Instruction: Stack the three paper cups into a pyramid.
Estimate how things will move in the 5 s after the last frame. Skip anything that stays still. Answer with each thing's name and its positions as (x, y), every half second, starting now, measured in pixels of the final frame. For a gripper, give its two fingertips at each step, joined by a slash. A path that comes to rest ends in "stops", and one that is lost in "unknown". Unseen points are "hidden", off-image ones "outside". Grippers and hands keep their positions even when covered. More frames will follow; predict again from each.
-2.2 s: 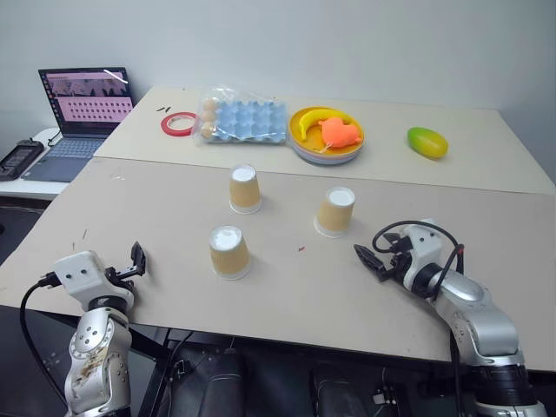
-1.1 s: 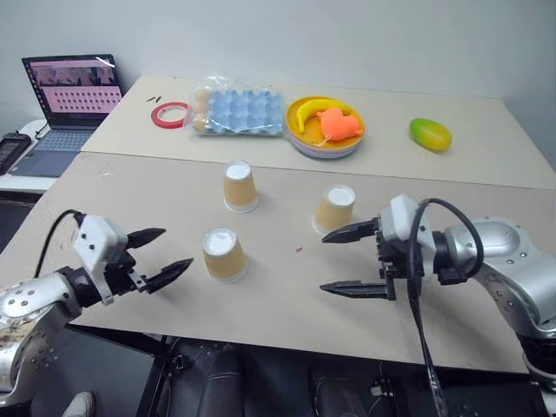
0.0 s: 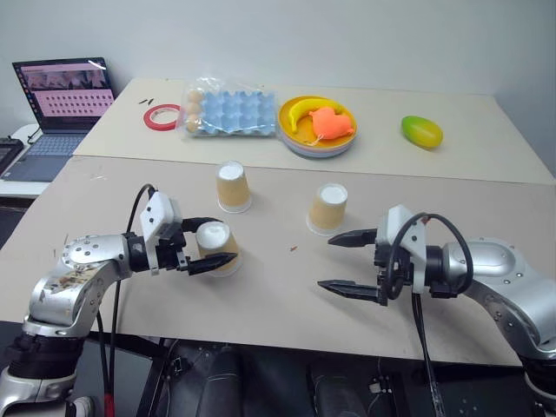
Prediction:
brown paper cup: (218, 249) (236, 236) (273, 227) (295, 247) stops
brown paper cup: (235, 187) (235, 187) (235, 187) (235, 187) (235, 187) (235, 187) (238, 187) (245, 188) (246, 188) (237, 191) (236, 214)
left gripper: (238, 255)/(223, 222) (253, 236)/(234, 208) (290, 229)/(273, 198) (308, 254)/(298, 220) (293, 247)/(285, 210) (266, 220)/(248, 193) (250, 200)/(219, 191) (265, 188)/(233, 178) (268, 177)/(237, 169) (260, 183)/(231, 172) (262, 213)/(237, 192)
right gripper: (317, 282)/(328, 242) (319, 278)/(331, 239) (323, 274)/(338, 236) (329, 270)/(347, 233) (329, 266)/(349, 230) (328, 263)/(347, 229) (328, 262)/(346, 228) (328, 263)/(347, 229) stops

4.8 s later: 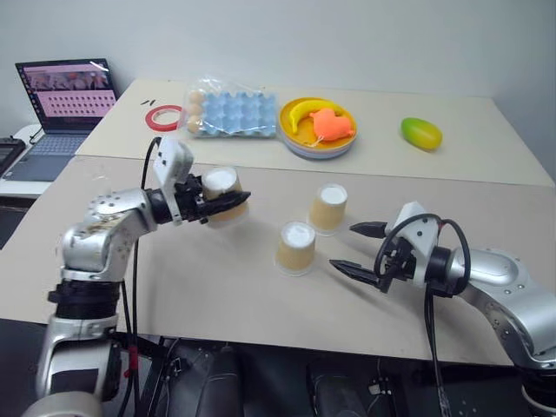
brown paper cup: (224, 196) (253, 240) (256, 253) stops
brown paper cup: (328, 209) (328, 209) (328, 209) (328, 209) (328, 209) (328, 209) (323, 207) (321, 177) (270, 192) (273, 217) (275, 221)
left gripper: (251, 193)/(222, 175) (278, 243)/(259, 217) (284, 260)/(277, 225) (269, 250)/(263, 216) (240, 237)/(224, 207) (236, 252)/(219, 220) (233, 265)/(215, 232) (235, 267)/(217, 233) (240, 270)/(222, 236) stops
right gripper: (329, 261)/(349, 228) (332, 262)/(353, 230) (337, 261)/(360, 230) (347, 249)/(370, 221) (334, 223)/(354, 197) (316, 212)/(335, 184) (311, 204)/(328, 181) (310, 176)/(328, 149) (258, 201)/(269, 149) (259, 224)/(268, 181) (261, 233)/(272, 183)

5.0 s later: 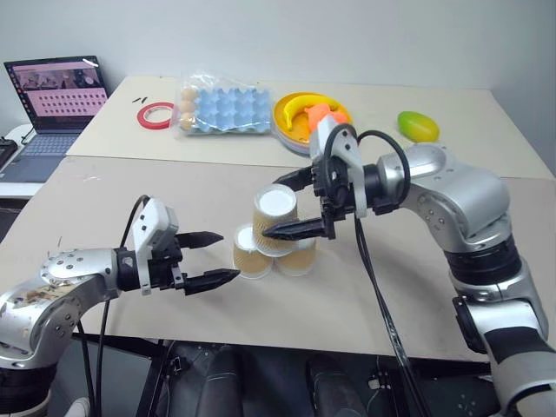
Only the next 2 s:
left gripper: (241, 272)/(224, 237) (227, 276)/(207, 244) (191, 269)/(165, 250) (141, 232)/(105, 233) (111, 208)/(71, 221)
right gripper: (261, 233)/(272, 183) (308, 171)/(328, 142) (355, 188)/(383, 173) (403, 207)/(434, 202) (433, 219)/(465, 219)

